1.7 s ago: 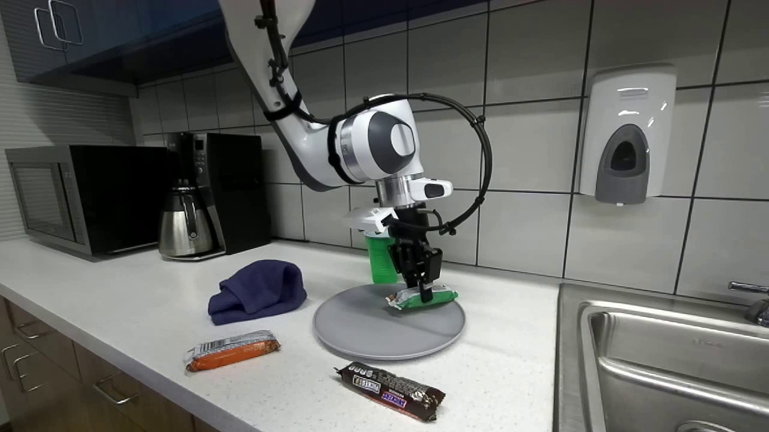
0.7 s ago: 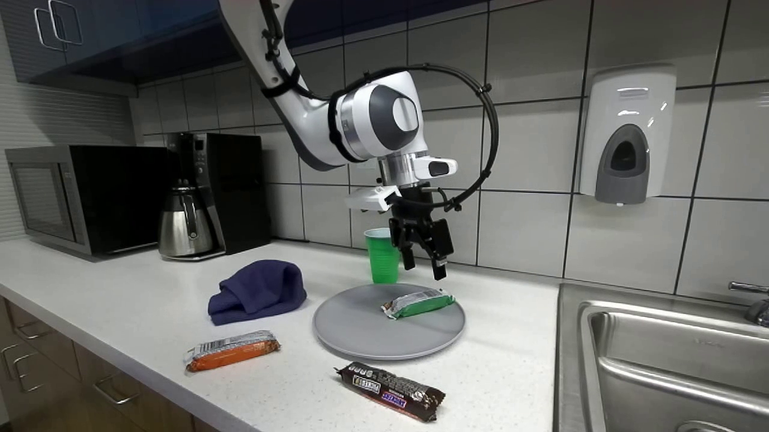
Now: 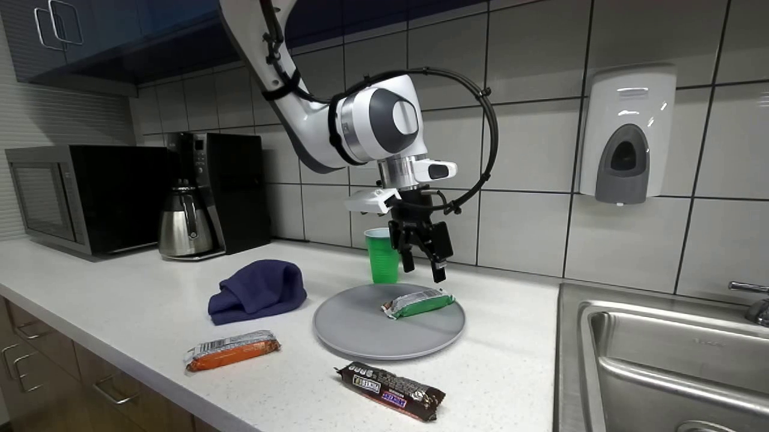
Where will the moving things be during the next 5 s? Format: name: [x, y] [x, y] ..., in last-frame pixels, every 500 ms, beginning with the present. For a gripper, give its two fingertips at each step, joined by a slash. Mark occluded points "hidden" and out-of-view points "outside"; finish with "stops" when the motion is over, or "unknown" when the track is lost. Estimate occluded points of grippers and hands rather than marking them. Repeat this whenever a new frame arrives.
gripper: [440, 281]/[410, 273] [440, 282]/[410, 274] [436, 284]/[409, 275] [425, 284]/[406, 273] [410, 289]/[401, 274] [407, 307]/[403, 287] [386, 326]/[386, 301] [368, 342]/[380, 311] [363, 370]/[385, 331] [354, 397]/[380, 354] [348, 420]/[377, 374]

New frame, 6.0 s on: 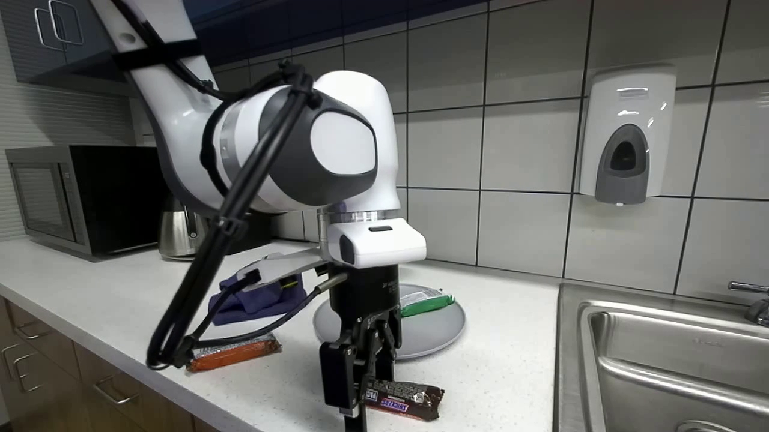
dark brown snack bar: [387, 396] [380, 405] [384, 397] [395, 366] [407, 329] [411, 324] [407, 337] stops
gripper: outside/[381, 391] [370, 421]/[378, 407] [375, 413]/[380, 405] [391, 378]/[394, 371] [405, 338]/[406, 333] [411, 333]/[410, 329] [412, 335]/[406, 324] [419, 334]/[405, 312] [420, 331]/[406, 309] [420, 331]/[405, 309] [416, 319]/[401, 298]

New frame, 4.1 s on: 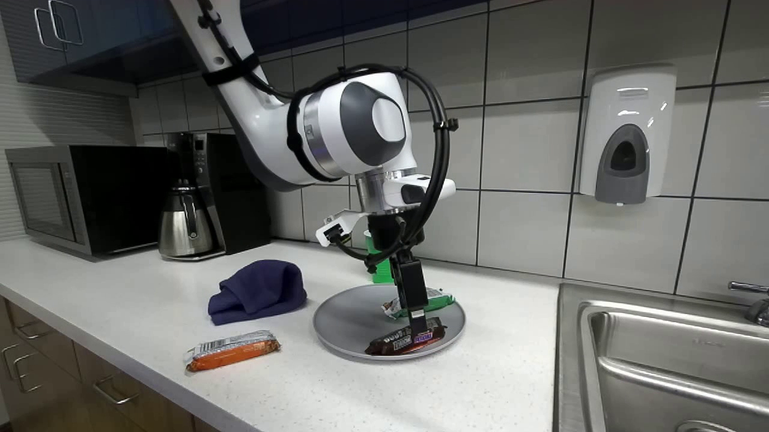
gripper: [420, 331]/[406, 309] [420, 331]/[406, 309] [415, 316]/[399, 295] [394, 300]/[376, 281] [340, 309]/[330, 287] [290, 315]/[290, 288] [265, 313]/[269, 284] [262, 312]/[265, 284] stops

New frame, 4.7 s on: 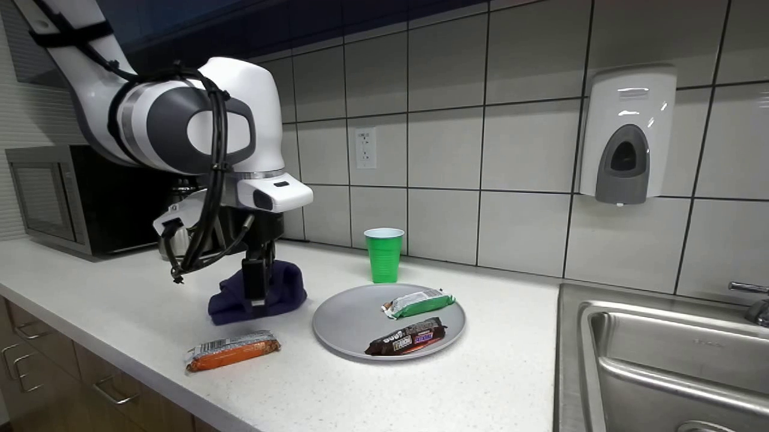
gripper: [263, 313]/[266, 285] [257, 319]/[259, 291] [247, 337]/[246, 307] [242, 345]/[241, 315] [243, 345]/[241, 314] [243, 345]/[241, 314] [242, 346]/[240, 315] [239, 350]/[238, 319] [238, 356]/[237, 324] [237, 357]/[236, 333] [237, 354]/[237, 340]

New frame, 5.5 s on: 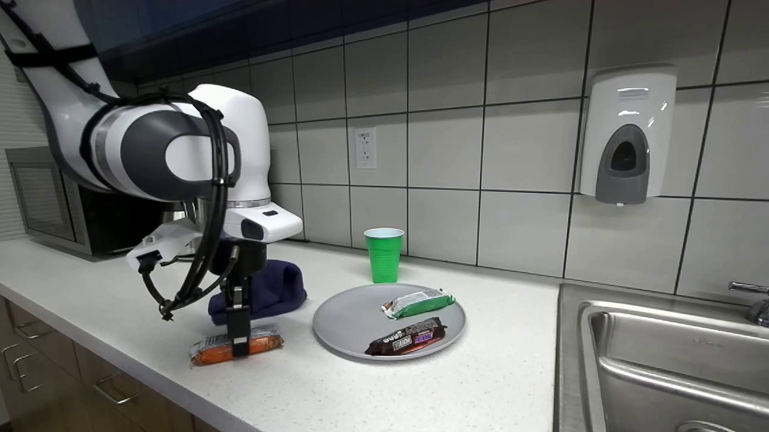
orange snack bar: [237, 344] [271, 320] [307, 301] [338, 297] [357, 306] [360, 308] stops
gripper: [241, 352]/[240, 337] [274, 326]/[271, 313] [314, 306]/[310, 295] [341, 303]/[337, 291] [366, 313]/[361, 301] [364, 314]/[359, 303] [366, 318]/[358, 301] [360, 312]/[348, 288] [342, 303]/[329, 279] [330, 291]/[307, 269] [318, 279]/[281, 260]

